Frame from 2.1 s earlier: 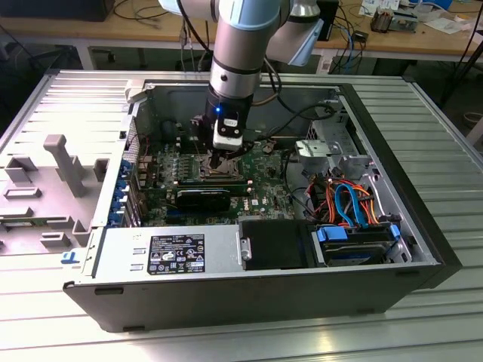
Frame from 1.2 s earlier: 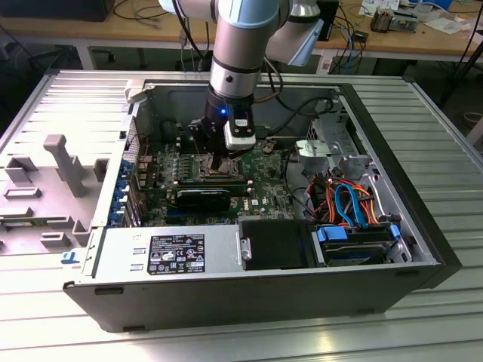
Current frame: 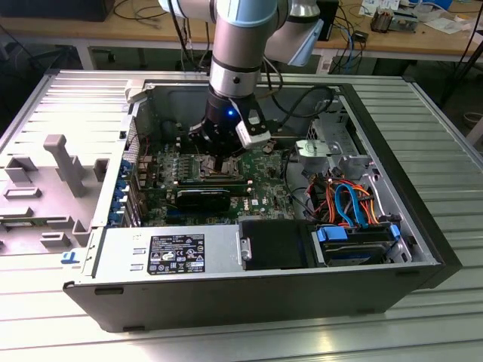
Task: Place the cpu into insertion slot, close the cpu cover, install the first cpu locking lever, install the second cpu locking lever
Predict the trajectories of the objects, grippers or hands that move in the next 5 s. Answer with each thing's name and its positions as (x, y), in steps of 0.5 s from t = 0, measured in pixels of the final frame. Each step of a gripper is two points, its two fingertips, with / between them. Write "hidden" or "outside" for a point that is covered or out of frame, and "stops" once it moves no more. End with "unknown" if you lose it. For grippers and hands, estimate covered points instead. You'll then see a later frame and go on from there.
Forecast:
gripper: (218, 168)/(218, 168) (219, 169)/(218, 169) (220, 169)/(220, 169) (225, 169)/(225, 169) (225, 168)/(224, 168) (221, 164)/(221, 164) (216, 162)/(216, 162) (216, 157)/(216, 157) (213, 155)/(213, 155) (212, 151)/(212, 151) (212, 146)/(212, 146)

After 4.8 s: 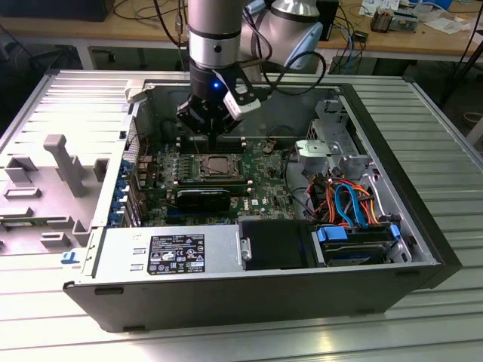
thin metal CPU locking lever: (196, 146) (196, 146) (196, 146) (196, 146) (196, 146) (196, 146) (196, 146) (197, 146) (198, 146) (208, 147) (214, 147)
gripper: (212, 147)/(212, 147) (212, 145)/(212, 145) (209, 145)/(209, 145) (196, 145)/(196, 145) (187, 144)/(186, 144) (184, 141)/(184, 141) (185, 141)/(184, 141) (185, 136)/(185, 136) (193, 135)/(193, 135) (202, 136)/(202, 136) (206, 141)/(206, 141)

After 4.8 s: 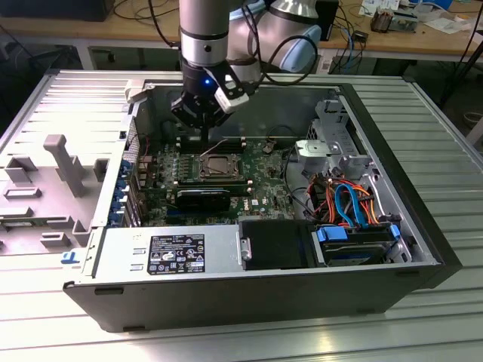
gripper: (204, 139)/(204, 139) (207, 143)/(206, 143) (207, 146)/(207, 146) (208, 149)/(208, 149) (210, 151)/(209, 151) (214, 152)/(213, 153) (216, 154)/(216, 154) (218, 154)/(218, 154) (222, 154)/(222, 154) (224, 154)/(224, 154) (227, 154)/(227, 154)

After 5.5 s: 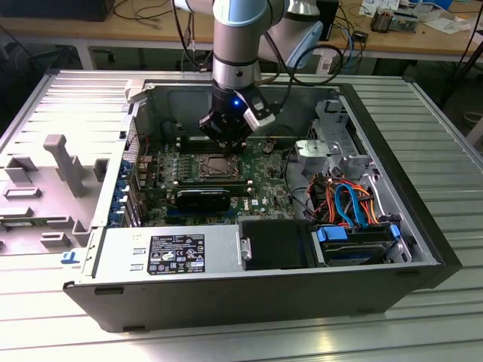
gripper: (227, 153)/(227, 153) (227, 151)/(227, 151) (228, 152)/(227, 152) (228, 156)/(228, 156) (228, 161)/(228, 161) (229, 166)/(228, 166) (229, 160)/(229, 160) stops

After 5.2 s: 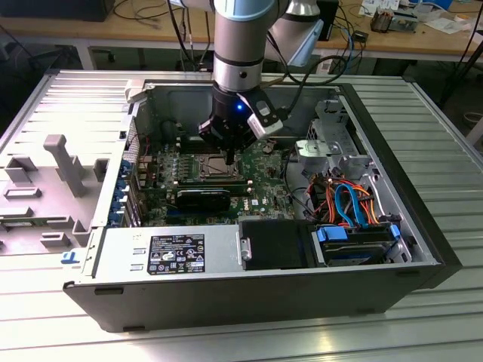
gripper: (229, 162)/(229, 162) (231, 169)/(231, 169) (233, 173)/(233, 173) (233, 171)/(232, 171) (230, 168)/(230, 169) (227, 170)/(227, 170) (224, 170)/(223, 170) (219, 170)/(218, 171) (212, 171)/(211, 171) (208, 173)/(208, 173) (206, 176)/(206, 176)

